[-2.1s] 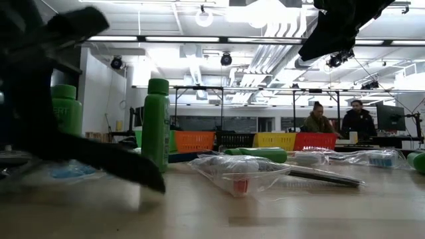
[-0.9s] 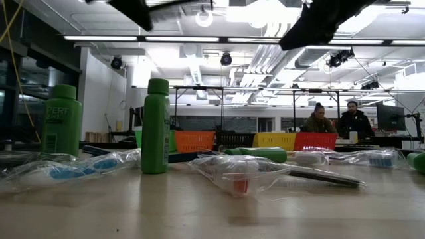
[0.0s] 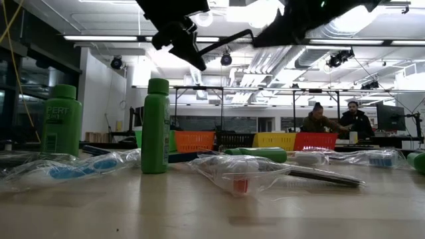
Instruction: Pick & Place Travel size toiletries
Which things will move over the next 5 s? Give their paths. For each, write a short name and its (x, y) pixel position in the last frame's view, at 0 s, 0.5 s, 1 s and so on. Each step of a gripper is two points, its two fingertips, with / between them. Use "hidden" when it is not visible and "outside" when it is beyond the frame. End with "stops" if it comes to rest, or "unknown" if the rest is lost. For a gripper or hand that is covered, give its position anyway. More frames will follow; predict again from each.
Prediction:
black comb: (222, 44) (225, 41) (225, 41) (225, 41) (238, 54) (278, 76) (299, 103) (303, 115) (303, 120) hidden hidden
robot's left gripper: (205, 67)/(205, 67) (207, 65)/(207, 66) (207, 65)/(207, 65) (207, 66)/(207, 66) (204, 65)/(202, 69) (176, 66)/(174, 69) (156, 81)/(155, 83) (143, 74)/(143, 75) stops
robot's right gripper: (251, 47)/(252, 49) (238, 37)/(239, 40) (236, 30)/(236, 32) (236, 37)/(236, 37) (242, 49)/(242, 49) (281, 72)/(281, 72) (302, 100)/(302, 100) (306, 110)/(306, 110) (304, 120)/(306, 120) (300, 111)/(311, 113) (295, 88)/(302, 93)

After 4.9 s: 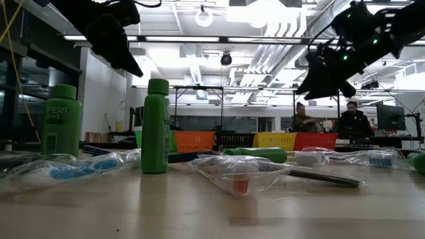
black comb: (307, 173) (307, 173) (307, 173) (307, 173) (307, 173) (307, 173) (307, 173) (307, 173) (301, 172) (295, 170) (282, 167)
robot's left gripper: (142, 75)/(142, 74) (131, 57)/(130, 56) (109, 57)/(108, 55) (97, 44)/(94, 40) stops
robot's right gripper: (296, 93)/(304, 98) (295, 67)/(298, 74) (297, 30)/(297, 40) (287, 18)/(285, 27) (303, 44)/(296, 49) (322, 74)/(307, 73) (283, 130)/(268, 111) (268, 156)/(257, 134) (266, 174)/(254, 148) (260, 178)/(252, 155) (261, 177)/(259, 171)

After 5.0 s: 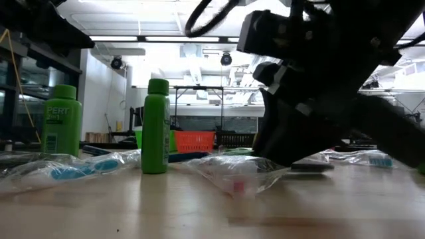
black comb: (282, 167) (280, 135) (289, 97) (302, 80) (311, 111) (307, 120) hidden hidden hidden hidden hidden
wrapped red toothbrush: (235, 175) (143, 176) (106, 176) stops
robot's left gripper: (94, 44)/(91, 40) (94, 44)/(91, 40) (94, 44)/(91, 40) (94, 44)/(91, 40) (94, 45)/(91, 41) (93, 48)/(90, 44) (93, 48)/(90, 44) (95, 45)/(93, 40) (95, 58)/(92, 54) (76, 31)/(69, 26) (29, 35)/(16, 30)
robot's right gripper: (261, 177)/(259, 171) (263, 140)/(263, 140) (278, 73)/(278, 73) (293, 79)/(293, 79) (308, 114)/(308, 114) (300, 119)/(300, 119) (303, 121)/(305, 120) (303, 103)/(307, 103) (309, 79)/(316, 81) (311, 74)/(316, 76) (318, 77)/(323, 77)

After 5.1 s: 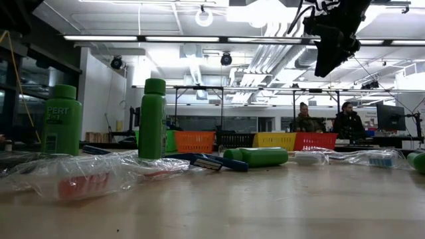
green shampoo bottle: (62, 127) (62, 127) (62, 127) (62, 127) (62, 127) (62, 127) (62, 127) (64, 127) (72, 128) stops
plastic-wrapped dark round disc: (27, 161) (27, 161) (27, 161) (27, 161) (27, 161) (27, 161) (27, 161) (27, 161) (21, 159) (12, 126) (35, 79)
robot's left gripper: (26, 28)/(11, 23) outside outside outside outside outside (1, 155)/outside outside outside outside outside

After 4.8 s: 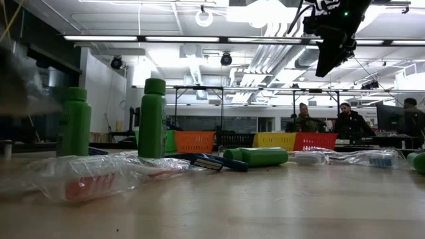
plastic-wrapped dark round disc: (8, 83) (76, 72) (145, 61) (205, 57) (228, 78) (232, 76) (236, 75) (240, 73) (242, 74) (253, 91) (265, 113)
robot's left gripper: outside outside outside (202, 41)/(202, 41) (222, 59)/(222, 59) (220, 68)/(220, 68) (223, 64)/(223, 64) (229, 54)/(229, 54) (228, 55)/(228, 55) (195, 57)/(197, 57) (157, 59)/(158, 58)
robot's right gripper: (319, 77)/(322, 77) (318, 76)/(320, 77) (312, 72)/(314, 73) (310, 70)/(311, 72) (304, 67)/(306, 69) (274, 81)/(275, 81) (262, 76)/(262, 76) (249, 78)/(249, 78) (247, 73)/(246, 74) (257, 87)/(258, 87) (277, 112)/(278, 112)

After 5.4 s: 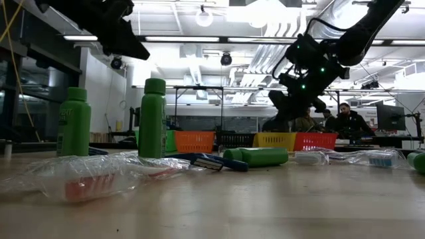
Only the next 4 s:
plastic-wrapped dark round disc: (276, 130) (274, 133) (272, 135) stops
robot's left gripper: (148, 58)/(149, 56) (145, 60)/(146, 58) (139, 68)/(140, 65) (93, 71)/(92, 68) (20, 82)/(10, 76) outside outside outside outside
robot's right gripper: (275, 123)/(279, 123) (275, 105)/(284, 108) (269, 86)/(273, 93) (275, 89)/(277, 95) (275, 89)/(277, 95) (280, 94)/(281, 99) stops

